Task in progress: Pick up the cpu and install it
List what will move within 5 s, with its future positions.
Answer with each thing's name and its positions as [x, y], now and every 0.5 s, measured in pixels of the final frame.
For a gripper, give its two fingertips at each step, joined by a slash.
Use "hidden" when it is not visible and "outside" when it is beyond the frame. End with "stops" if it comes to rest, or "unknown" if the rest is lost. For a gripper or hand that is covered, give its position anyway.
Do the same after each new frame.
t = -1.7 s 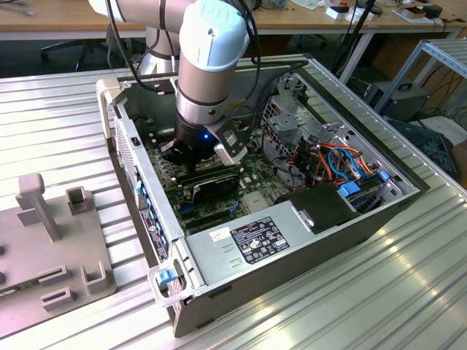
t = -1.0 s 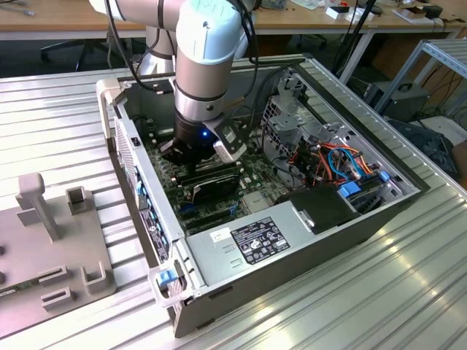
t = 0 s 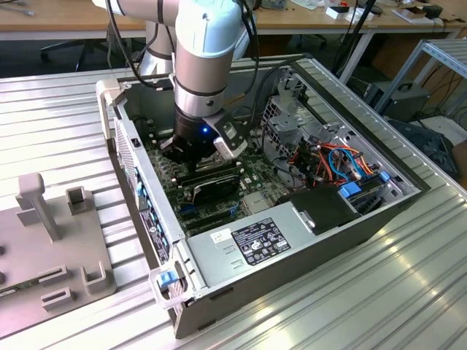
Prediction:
gripper: [192, 169]/[191, 169] [193, 163]/[192, 163] [193, 158]/[193, 159] [196, 158]/[196, 158] [200, 157]/[200, 157] [201, 157]/[200, 157] [201, 157]/[201, 157] [202, 156]/[201, 156] [204, 155]/[203, 155] [206, 153]/[205, 153] [203, 147]/[203, 147]

